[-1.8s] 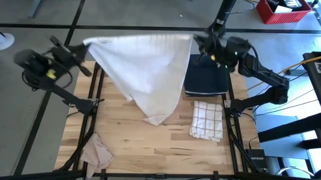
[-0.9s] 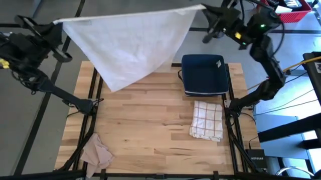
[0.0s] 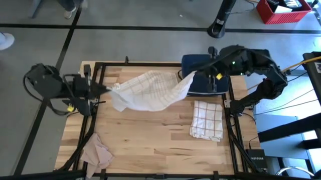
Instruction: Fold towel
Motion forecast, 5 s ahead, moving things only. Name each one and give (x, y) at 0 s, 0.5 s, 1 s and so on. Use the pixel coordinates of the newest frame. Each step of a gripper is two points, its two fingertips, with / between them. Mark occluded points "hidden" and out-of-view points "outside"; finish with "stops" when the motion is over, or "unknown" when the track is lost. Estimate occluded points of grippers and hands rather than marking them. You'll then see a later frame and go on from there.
white plaid towel: (151, 91) (149, 109) (142, 118) (139, 105) (143, 87) (131, 69) (131, 74) (131, 80) (135, 86) stops
robot's left gripper: (112, 89)/(112, 89) (103, 113)/(103, 113) (66, 101)/(66, 101) (56, 66)/(56, 66) (61, 59)/(61, 59) (57, 22)/(57, 22) (77, 43)/(77, 43) (88, 58)/(88, 58) (103, 67)/(103, 67) (120, 59)/(120, 59) (131, 78)/(131, 78)
robot's right gripper: (193, 73)/(193, 72) (195, 83)/(195, 83) (209, 71)/(209, 71) (214, 47)/(215, 47) (205, 41)/(205, 41) (192, 26)/(192, 25) (186, 33)/(186, 33) (182, 50)/(182, 50) (183, 59)/(183, 59) (181, 60)/(181, 60) (179, 66)/(179, 66)

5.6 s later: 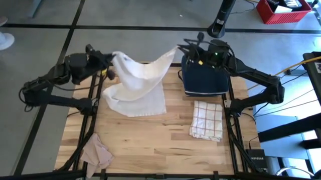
white plaid towel: (137, 85) (139, 79) (153, 94) (154, 92) (150, 94) (144, 100) (143, 101) (143, 106) (144, 111) (145, 112) (145, 115)
robot's left gripper: (116, 54)/(116, 54) (113, 46)/(113, 46) (112, 69)/(112, 69) (86, 79)/(86, 79) (91, 38)/(91, 38) (103, 44)/(103, 44) (105, 58)/(105, 58) (108, 79)/(108, 79) (107, 94)/(107, 94) (112, 109)/(112, 109) (110, 125)/(110, 125)
robot's right gripper: (177, 46)/(177, 46) (181, 38)/(181, 38) (186, 65)/(186, 65) (203, 90)/(203, 90) (203, 41)/(203, 41) (180, 44)/(180, 43) (176, 54)/(176, 54) (173, 69)/(173, 69) (177, 91)/(177, 91) (179, 109)/(179, 109) (182, 120)/(182, 120)

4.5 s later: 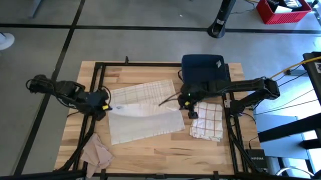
white plaid towel: (145, 112) (145, 115) (144, 119) (144, 121) (144, 123) (144, 125) stops
robot's left gripper: (112, 109)/(112, 109) (110, 125)/(110, 125) (107, 132)/(107, 132) (103, 140)/(103, 140) (109, 130)/(109, 130) (111, 105)/(111, 105) (109, 110)/(109, 110) (105, 128)/(105, 128) (103, 143)/(103, 143) (103, 143)/(103, 143) (105, 140)/(105, 144)
robot's right gripper: (179, 109)/(179, 109) (182, 120)/(182, 120) (180, 134)/(180, 134) (180, 141)/(180, 141) (178, 126)/(178, 126) (176, 96)/(176, 95) (177, 100)/(177, 100) (179, 123)/(179, 123) (179, 142)/(179, 142) (181, 148)/(180, 146) (179, 143)/(178, 137)

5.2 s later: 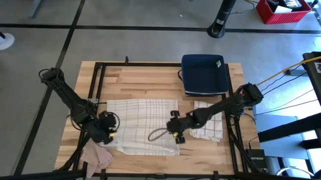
white plaid towel: (142, 127) (145, 122) (149, 119) (150, 118) (150, 118) (149, 120) stops
robot's left gripper: (116, 128)/(117, 132) (118, 118)/(119, 121) (125, 117)/(127, 121) (126, 150)/(126, 154) (125, 147)/(126, 151) (118, 156)/(119, 160) (117, 157)/(118, 161) (119, 144)/(121, 148) (121, 146)/(121, 146) (119, 150)/(119, 150) (119, 156)/(119, 157)
robot's right gripper: (170, 134)/(168, 127) (173, 118)/(173, 112) (174, 110)/(174, 105) (161, 129)/(160, 123) (161, 128)/(161, 122) (163, 127)/(163, 121) (163, 126)/(163, 120) (162, 127)/(162, 121) (165, 130)/(165, 124) (183, 141)/(181, 135) (181, 145)/(179, 138)

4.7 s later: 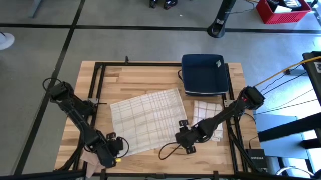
robot's left gripper: (119, 154)/(119, 154) (114, 156)/(114, 159) (122, 142)/(123, 145) (119, 113)/(121, 115) (116, 107)/(118, 109) (119, 111)/(120, 113) (124, 124)/(125, 126) (125, 125)/(127, 132) (120, 126)/(121, 133) stops
robot's right gripper: (180, 142)/(179, 136) (181, 145)/(180, 139) (173, 142)/(171, 135) (145, 144)/(144, 137) (141, 145)/(140, 139) (140, 140)/(139, 134) (167, 128)/(165, 122) (178, 125)/(177, 119) (180, 124)/(179, 119) (184, 123)/(182, 117) (182, 120)/(181, 114)

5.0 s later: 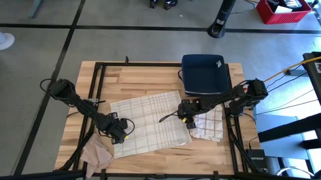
white plaid towel: (149, 124) (149, 124) (149, 123) (149, 121) (149, 117) (148, 110) (149, 109) (149, 132) (148, 126) (146, 115) (145, 113)
robot's left gripper: (118, 126)/(119, 133) (118, 126)/(119, 132) (119, 128)/(119, 129) (120, 127)/(120, 127) (117, 120)/(117, 120) (114, 104)/(114, 104) (115, 105)/(115, 105) (119, 130)/(119, 130) (113, 112)/(114, 112) (112, 107)/(114, 109) (116, 106)/(118, 111)
robot's right gripper: (182, 120)/(181, 114) (184, 119)/(184, 114) (185, 117)/(185, 116) (184, 115)/(184, 115) (182, 107)/(182, 107) (184, 94)/(184, 94) (184, 95)/(184, 95) (186, 124)/(186, 124) (184, 109)/(184, 109) (184, 106)/(185, 102) (171, 113)/(172, 106)

